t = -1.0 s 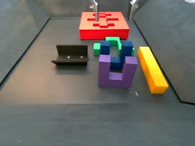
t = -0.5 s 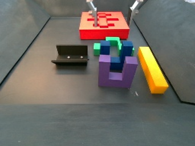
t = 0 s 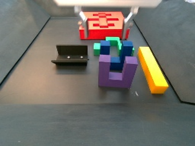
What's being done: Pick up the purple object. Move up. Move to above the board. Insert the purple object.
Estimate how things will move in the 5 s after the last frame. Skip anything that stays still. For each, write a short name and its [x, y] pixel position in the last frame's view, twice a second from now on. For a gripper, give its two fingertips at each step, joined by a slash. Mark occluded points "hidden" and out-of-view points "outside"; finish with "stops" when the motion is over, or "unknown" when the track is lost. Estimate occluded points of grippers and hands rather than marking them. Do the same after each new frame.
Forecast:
purple U-shaped block: [117, 72] [117, 72] [117, 72] [116, 72] [110, 71] [110, 70] [111, 70] [111, 71] [114, 53] [117, 30] [119, 9]
gripper: [86, 37]/[119, 39] [81, 49]/[113, 52] [82, 51]/[113, 54] [82, 57]/[112, 60] [82, 62]/[111, 64] [90, 62]/[103, 63] [93, 63]/[106, 64] [91, 62]/[104, 63] [91, 52]/[105, 53] [90, 4]/[109, 6] outside

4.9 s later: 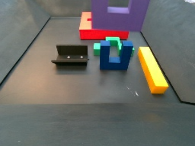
purple U-shaped block: [119, 12] [116, 0] hidden hidden hidden [111, 1] [108, 2] [103, 4] [101, 7] [102, 7] [103, 8]
gripper: outside outside outside outside outside outside outside outside outside outside outside/[100, 0]

